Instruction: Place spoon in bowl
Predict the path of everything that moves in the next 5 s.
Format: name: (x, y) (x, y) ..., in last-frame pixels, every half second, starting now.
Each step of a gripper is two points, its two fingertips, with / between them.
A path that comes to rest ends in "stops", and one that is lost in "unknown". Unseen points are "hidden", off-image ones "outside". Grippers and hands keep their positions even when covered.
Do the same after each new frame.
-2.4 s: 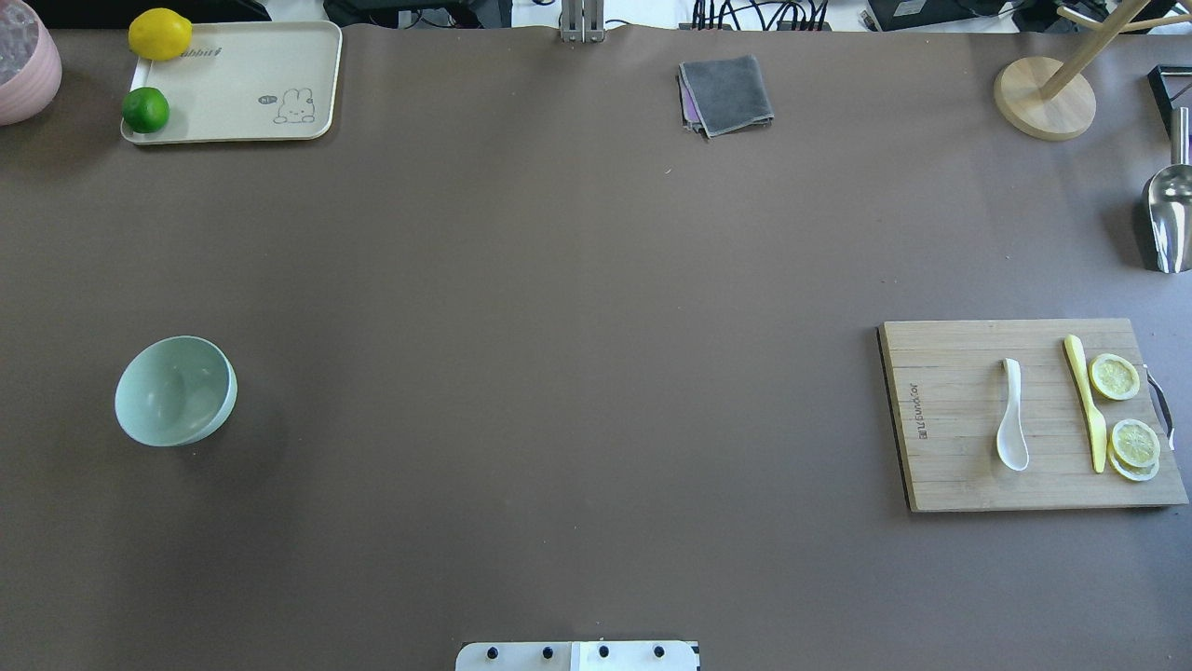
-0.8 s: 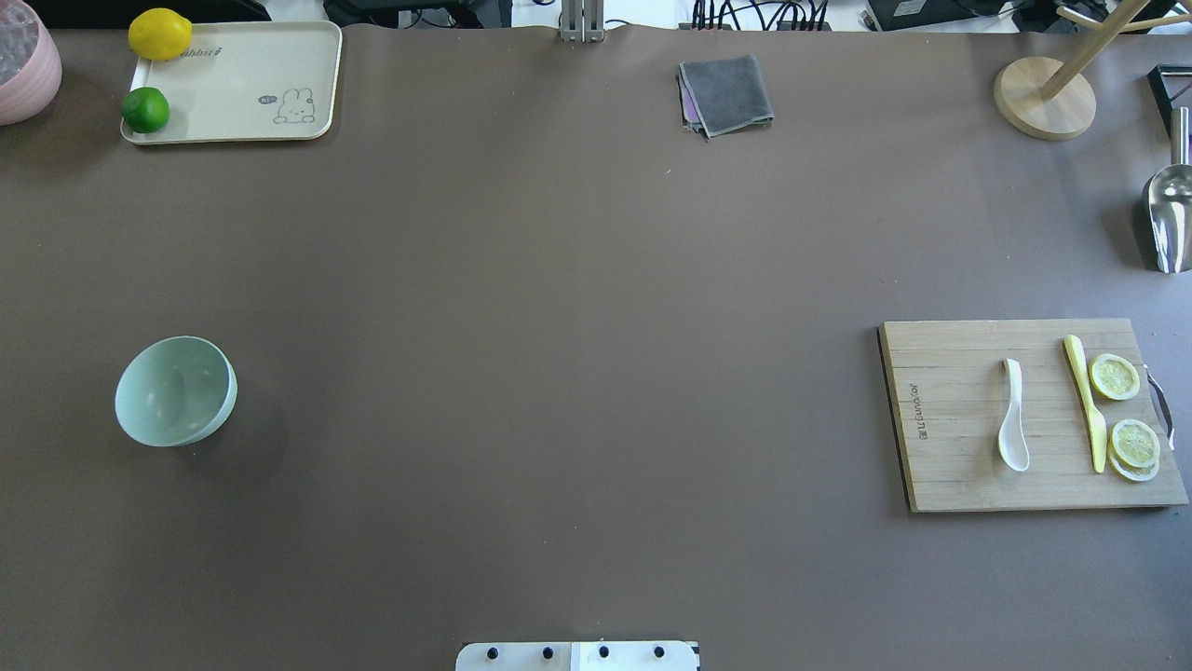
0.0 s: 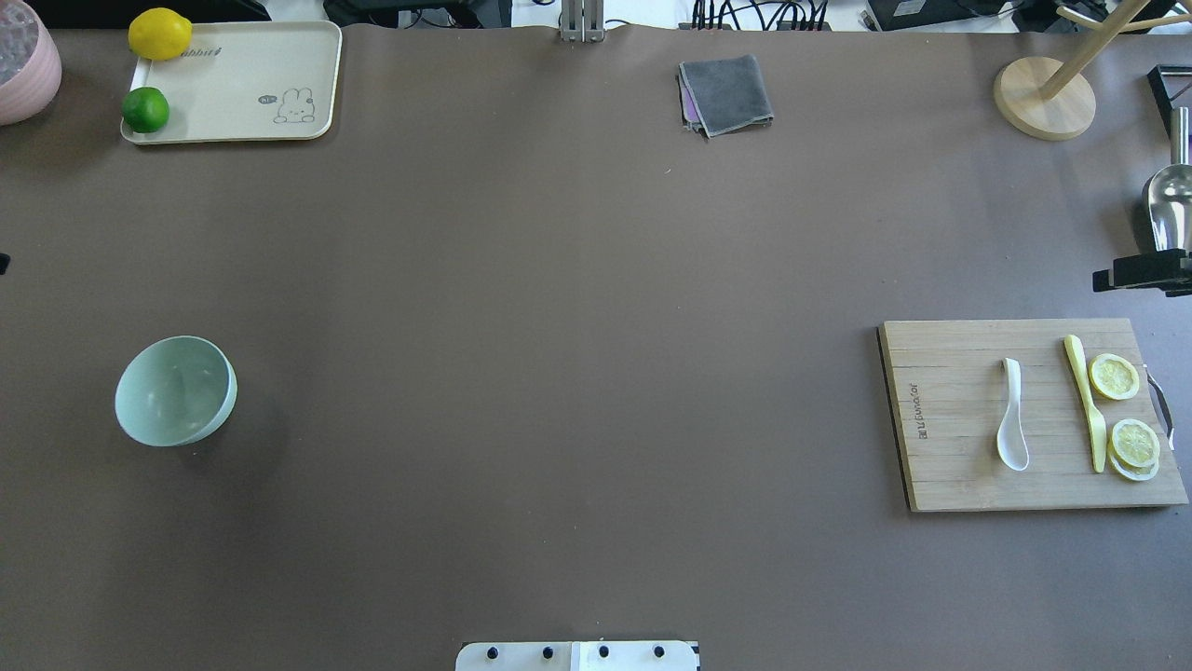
mint green bowl: (177, 391) (177, 391) (182, 390) (308, 350) (434, 341) (560, 387) (602, 403) stops
robot's left gripper: outside/(45, 307) (99, 356)/(148, 375) (146, 381)/(161, 388) (233, 353)/(236, 354) (411, 330)/(415, 331) (537, 383)/(541, 383) (540, 380)/(567, 384) (313, 252)/(373, 260) outside/(45, 223) outside outside
robot's right gripper: (1075, 293)/(1143, 299) (1050, 315)/(1119, 324) (1048, 315)/(1118, 324) (1047, 314)/(1117, 323) (1047, 313)/(1116, 322) (1045, 312)/(1115, 321) (1044, 312)/(1113, 321) (1043, 320)/(1113, 328) (1033, 355)/(1104, 367) (1008, 380)/(1072, 394) (991, 386)/(1044, 399)

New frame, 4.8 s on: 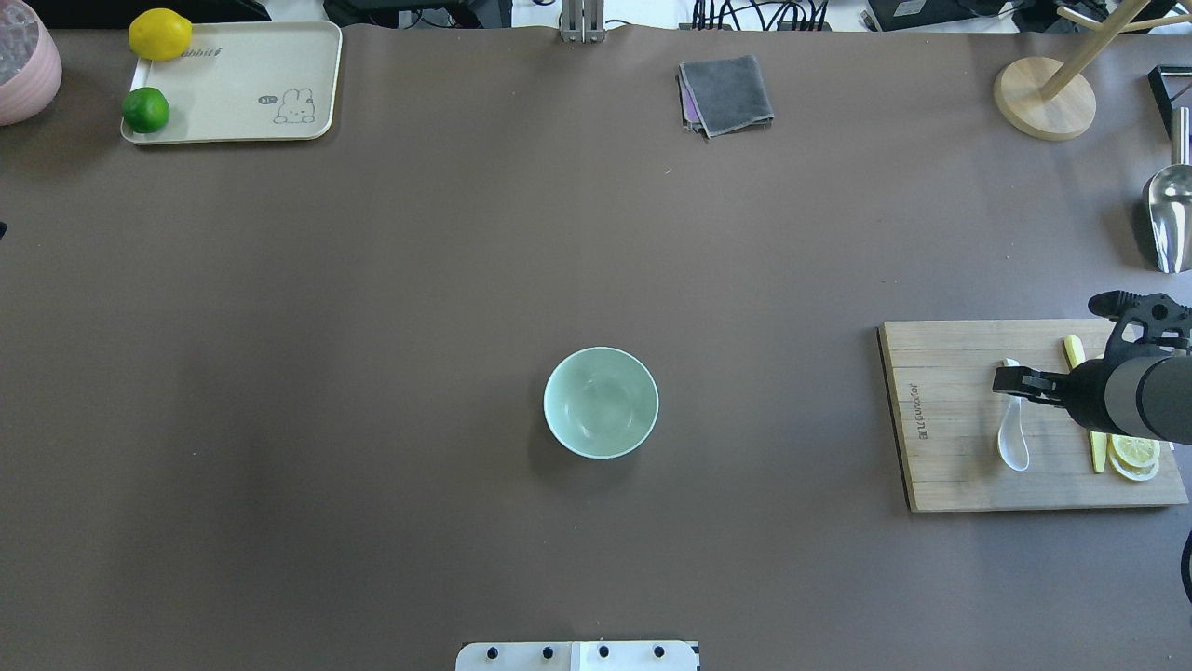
white ceramic spoon: (1011, 419) (1011, 419) (939, 397) (857, 372) (765, 360) (653, 373) (617, 383) (613, 393) stops
robot's right gripper: (998, 383)/(1056, 397) (995, 392)/(1028, 400) (999, 393)/(1011, 396) (920, 354)/(932, 358) (755, 334)/(767, 340) (639, 344)/(649, 352) (626, 350)/(648, 365) (630, 294)/(702, 327) (791, 217)/(874, 224) (1023, 212)/(1106, 198) outside

